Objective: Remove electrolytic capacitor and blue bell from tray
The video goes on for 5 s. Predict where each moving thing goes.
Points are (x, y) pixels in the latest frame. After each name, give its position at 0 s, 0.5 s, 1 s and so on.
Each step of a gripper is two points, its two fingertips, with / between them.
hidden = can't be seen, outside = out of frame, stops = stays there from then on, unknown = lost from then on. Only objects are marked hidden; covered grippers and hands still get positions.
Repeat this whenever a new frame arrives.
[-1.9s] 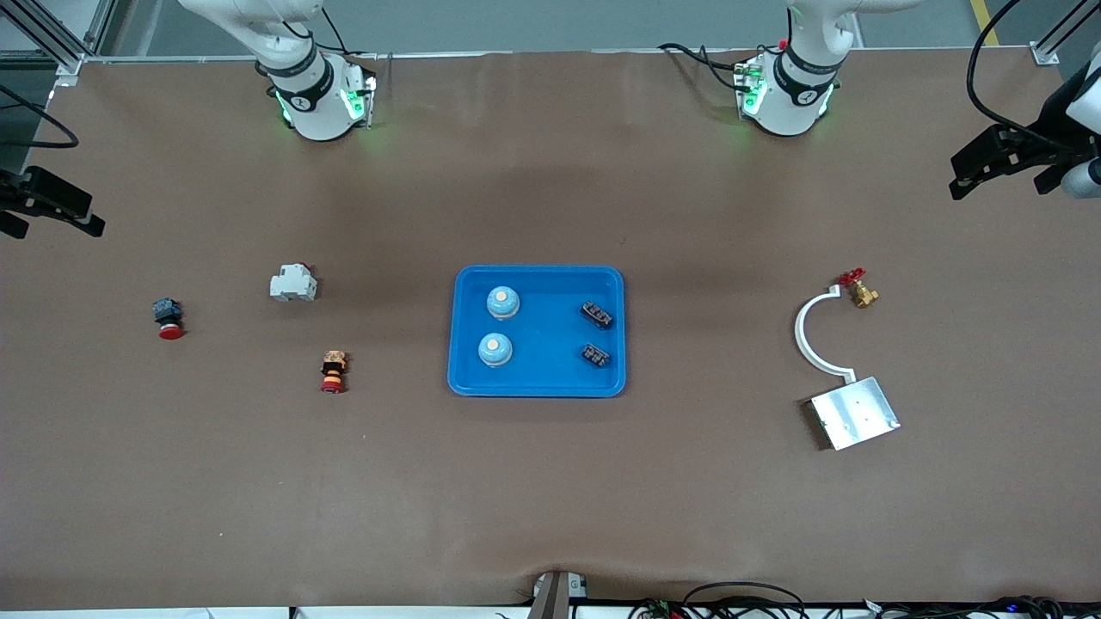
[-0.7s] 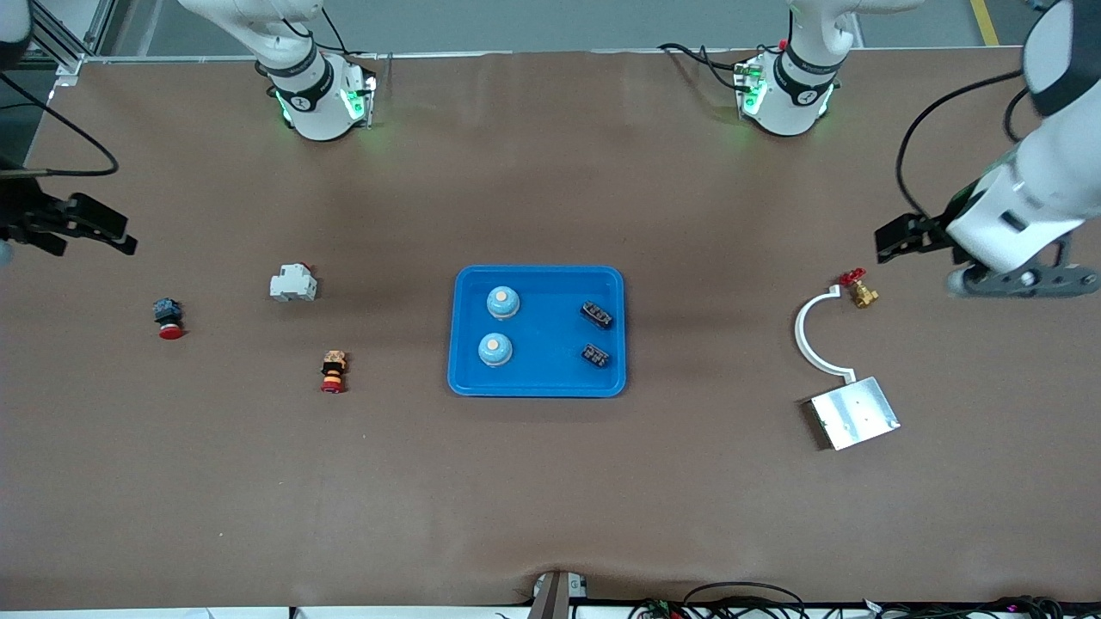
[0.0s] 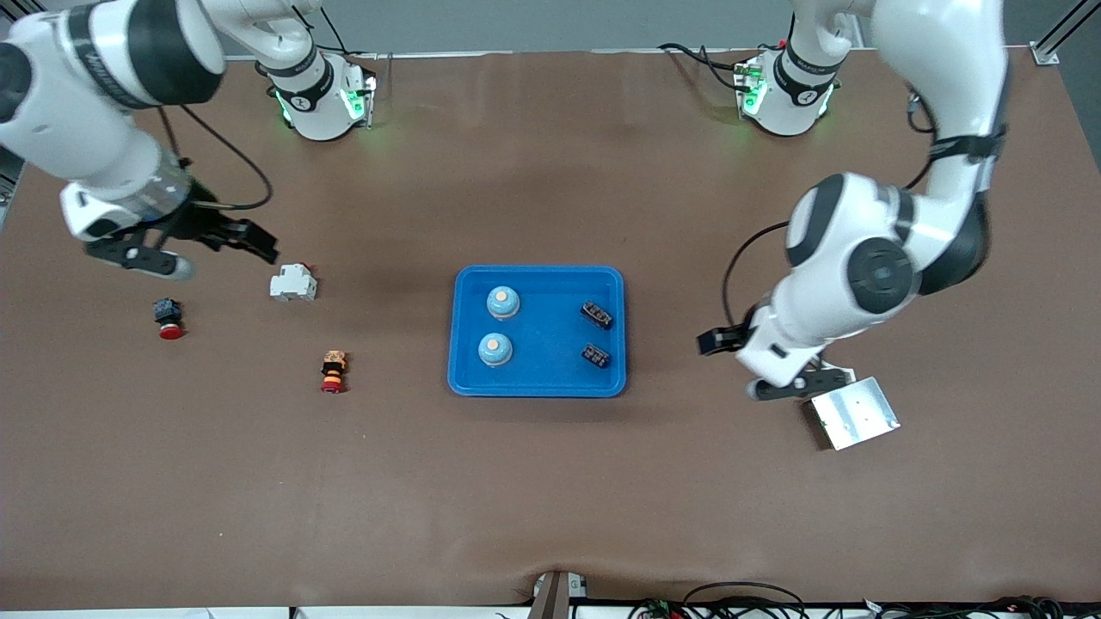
light blue bell: (494, 349) (494, 349) (494, 349) (494, 349) (494, 349) (491, 351) (484, 355) (477, 359) (349, 351) (256, 312) (212, 287)
robot's left gripper: (711, 350)/(763, 342) (618, 353)/(661, 335) (584, 345)/(617, 320) (577, 325)/(598, 303) (587, 319)/(596, 308) (624, 325)/(634, 313) (719, 335)/(730, 323) (757, 348)/(768, 337) (767, 356)/(779, 345) (751, 380)/(779, 346) (678, 383)/(699, 342)
robot's right gripper: (220, 247)/(271, 258) (367, 243)/(408, 265) (447, 271)/(482, 296) (469, 311)/(502, 339) (476, 331)/(508, 359) (477, 336)/(508, 363) (485, 345)/(507, 364) (463, 347)/(488, 368) (338, 351)/(368, 365) (239, 309)/(271, 313) (197, 290)/(228, 290)

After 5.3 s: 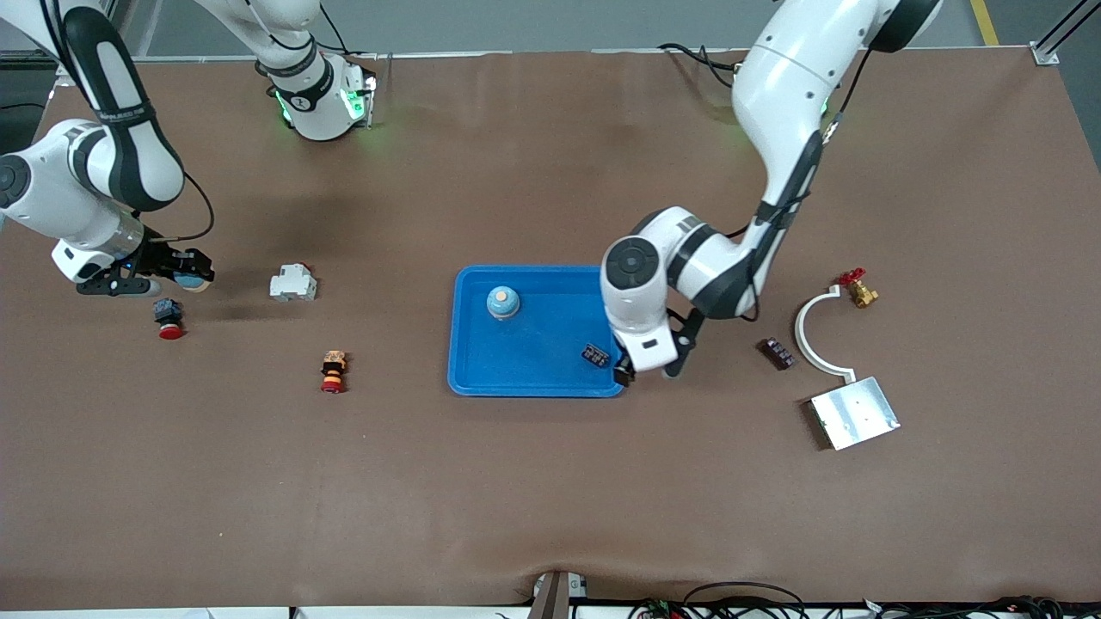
light blue bell: (191, 275) (210, 284) stops
black electrolytic capacitor: (595, 356) (595, 356) (590, 356) (593, 357) (600, 361) hidden hidden (843, 336) (855, 337) stops
robot's left gripper: (632, 378)/(651, 338) (577, 360)/(596, 328) (577, 360)/(590, 338) (576, 362)/(583, 348) (612, 363)/(621, 349) (724, 361)/(735, 347) (818, 339)/(831, 327) (842, 332)/(855, 322) (848, 347)/(882, 325) (863, 374)/(913, 350) (866, 379)/(927, 360)
robot's right gripper: (180, 278)/(210, 277) (198, 286)/(225, 285) (205, 290)/(232, 289) (193, 295)/(232, 293) (199, 292)/(241, 295) (306, 272)/(348, 287) (412, 256)/(449, 278) (467, 285)/(501, 310) (482, 289)/(515, 313) (490, 289)/(523, 312) (493, 295)/(521, 315)

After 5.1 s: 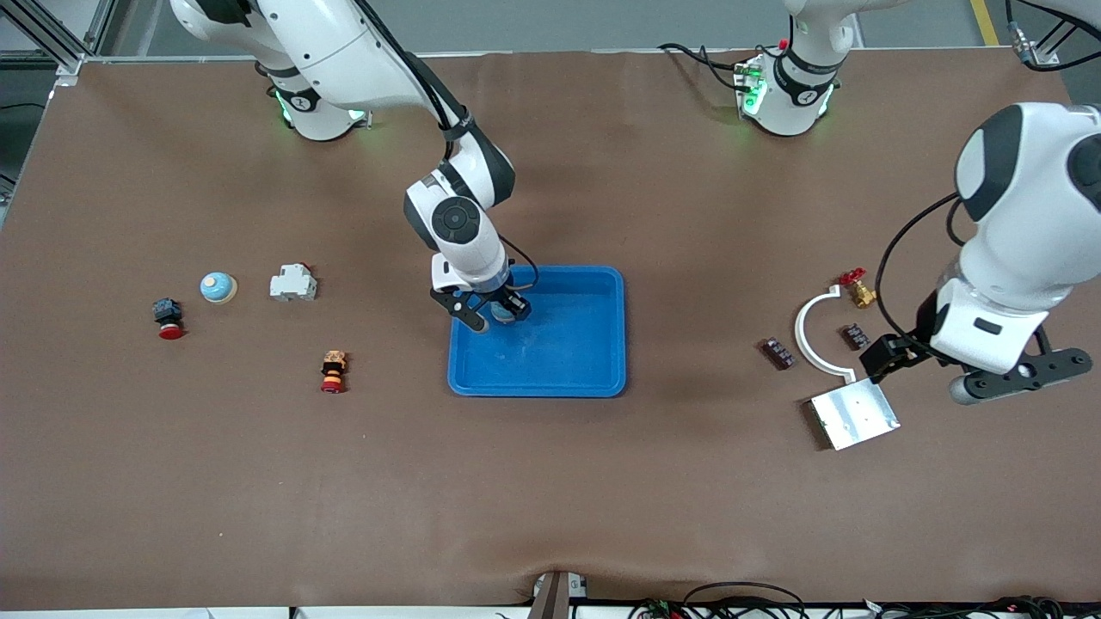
light blue bell: (502, 306) (430, 312) (358, 319) (286, 325) (277, 332) (269, 339) (265, 348) (268, 356) stops
robot's left gripper: (874, 379)/(937, 362) (889, 355)/(957, 343) (903, 304)/(978, 292) (888, 269)/(963, 262) (908, 235)/(984, 227) (905, 222)/(980, 219) (902, 217)/(975, 216) (906, 215)/(980, 214) (910, 213)/(985, 212) (910, 211)/(987, 211) (903, 216)/(978, 217)
robot's right gripper: (495, 297)/(520, 315) (493, 300)/(516, 318) (405, 310)/(432, 326) (272, 321)/(301, 330) (236, 327)/(264, 333) (251, 336)/(278, 342) (252, 346)/(279, 352) (257, 355)/(283, 363) (260, 360)/(285, 367) (250, 366)/(286, 377) (204, 363)/(249, 369)

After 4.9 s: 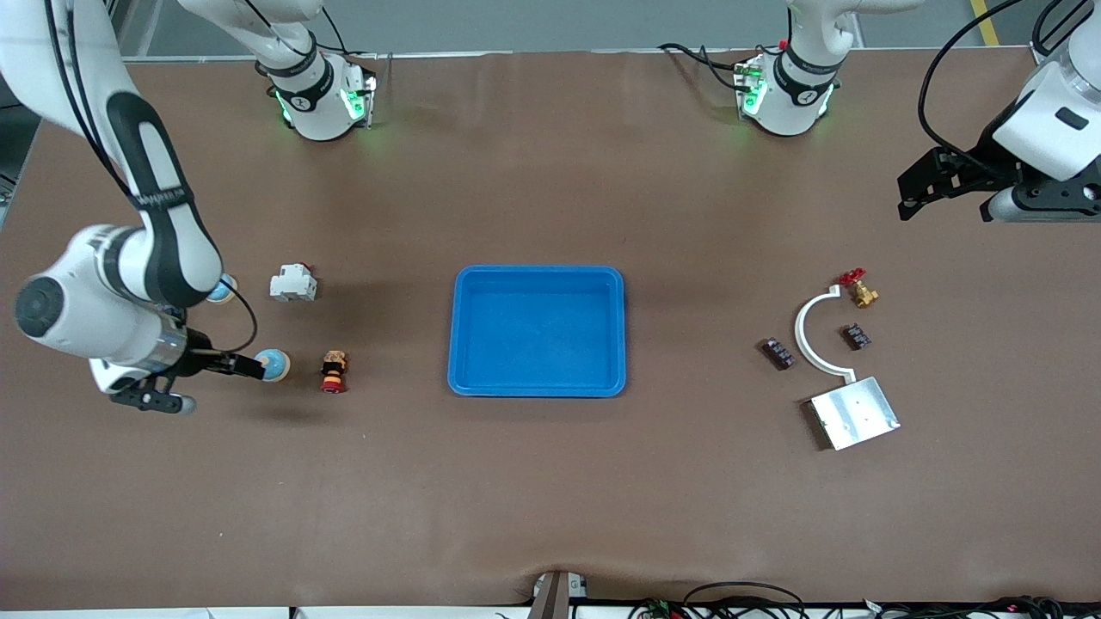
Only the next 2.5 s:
robot's right gripper: (215, 367)/(258, 373) (134, 328)/(190, 331) (115, 321)/(174, 324) (105, 308)/(166, 310) (89, 272)/(152, 274) (62, 231)/(129, 233)

